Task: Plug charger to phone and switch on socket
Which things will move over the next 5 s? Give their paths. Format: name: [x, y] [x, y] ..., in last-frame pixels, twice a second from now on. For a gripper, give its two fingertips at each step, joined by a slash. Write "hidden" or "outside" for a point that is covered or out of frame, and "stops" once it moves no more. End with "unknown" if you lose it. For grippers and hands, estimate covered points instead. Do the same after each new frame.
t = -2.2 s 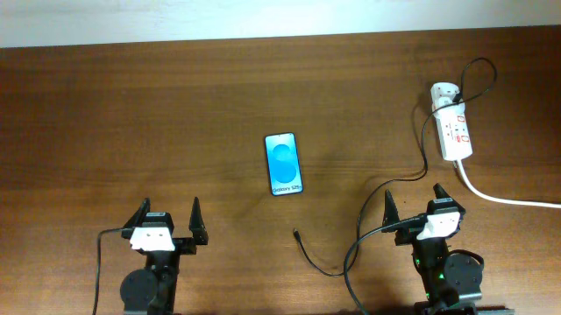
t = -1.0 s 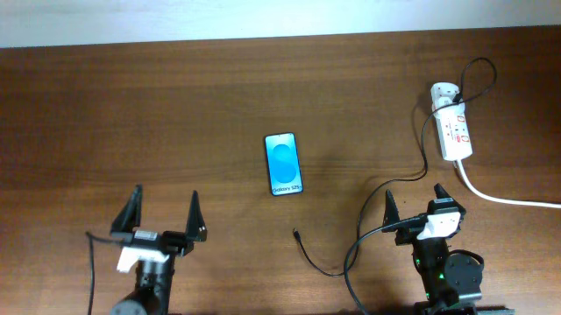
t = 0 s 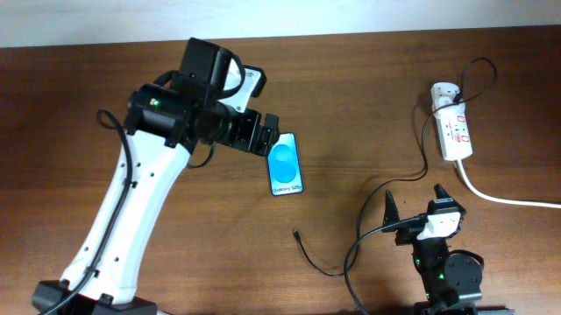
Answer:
robot's left gripper: [233, 124]/[276, 136] [230, 125]/[274, 128] [276, 152]/[315, 148] [268, 158]/[305, 152] [266, 157]/[304, 154] [264, 162]/[301, 159] [265, 163]/[302, 157] [266, 168]/[303, 163] stops

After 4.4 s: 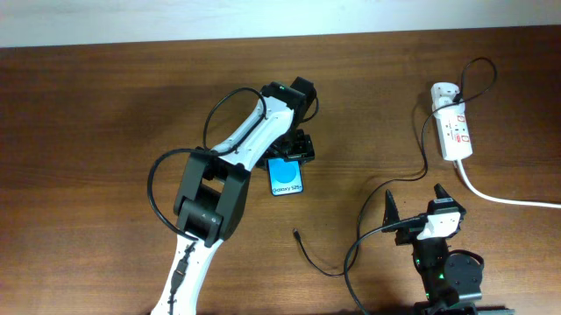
blue-screen smartphone: [283, 164] [283, 164] [282, 162] [274, 156] [274, 145] [300, 116] [287, 105] [279, 99] stops
robot's left gripper: [265, 169]/[300, 164] [266, 169]/[299, 163] [267, 168]/[296, 163] [256, 162]/[285, 159] [263, 152]/[292, 150] [299, 121]/[307, 96] [278, 109]/[280, 78] stops

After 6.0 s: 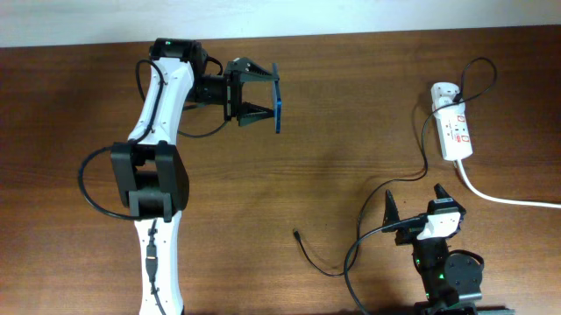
robot's right gripper: [389, 190]/[436, 184] [389, 190]/[436, 184] [389, 190]/[436, 184] [341, 252]/[368, 204] [362, 182]/[401, 187] [270, 131]/[319, 122] [255, 107]/[295, 103] [261, 109]/[286, 106] [265, 109]/[281, 107] [271, 108]/[281, 106] [275, 106]/[276, 106]

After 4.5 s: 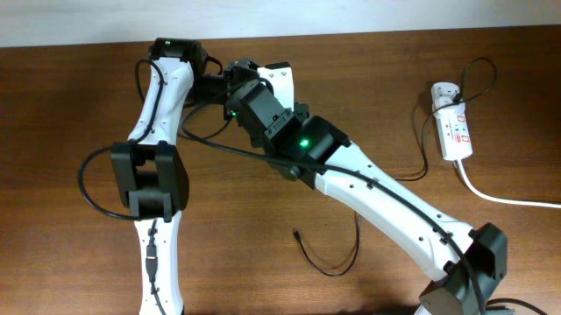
blue-screen smartphone: hidden hidden [293, 86] [282, 96] [284, 92] [282, 93] [279, 93] [274, 94] [236, 79] [206, 84] [204, 86]
robot's left gripper: [276, 110]/[278, 75] [276, 109]/[276, 74] [276, 110]/[276, 69] [276, 103]/[276, 77] [276, 98]/[277, 75] [276, 93]/[277, 72] [276, 87]/[276, 81] [277, 84]/[277, 84] [241, 81]/[241, 81] [203, 83]/[203, 83] [203, 85]/[203, 85]
robot's right gripper: [270, 108]/[281, 106] [274, 106]/[277, 106] [285, 93]/[289, 99] [287, 99]/[288, 100] [289, 96]/[289, 97] [285, 94]/[285, 95] [282, 93]/[282, 94] [274, 69]/[299, 107] [351, 144]/[401, 153] [297, 235]/[312, 231] [295, 247]/[305, 244]

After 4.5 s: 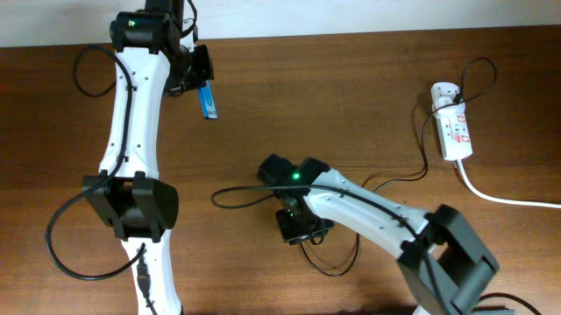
blue-screen smartphone: [204, 85] [204, 87] [204, 88] [209, 85] [217, 82] [218, 82] [221, 79] [234, 60] [246, 41] [257, 39] [258, 40]
black charger cable: [396, 179] [396, 179] [396, 179] [396, 178] [395, 177] [395, 177] [394, 173] [385, 152] [377, 132] [376, 124] [376, 124]
robot's left gripper: [203, 83]/[203, 83] [203, 85]/[203, 85] [203, 85]/[203, 85] [204, 85]/[204, 85] [216, 79]/[216, 79] [216, 79]/[216, 79] [216, 79]/[216, 79] [228, 53]/[228, 53] [246, 36]/[246, 36] [253, 38]/[253, 38] [255, 39]/[255, 39]
robot's right gripper: [296, 237]/[309, 233] [295, 248]/[305, 245] [297, 240]/[303, 239] [297, 240]/[302, 239] [298, 235]/[307, 233] [295, 236]/[301, 235] [295, 236]/[299, 235] [285, 204]/[285, 204] [264, 126]/[264, 126] [270, 108]/[270, 108] [271, 107]/[271, 107]

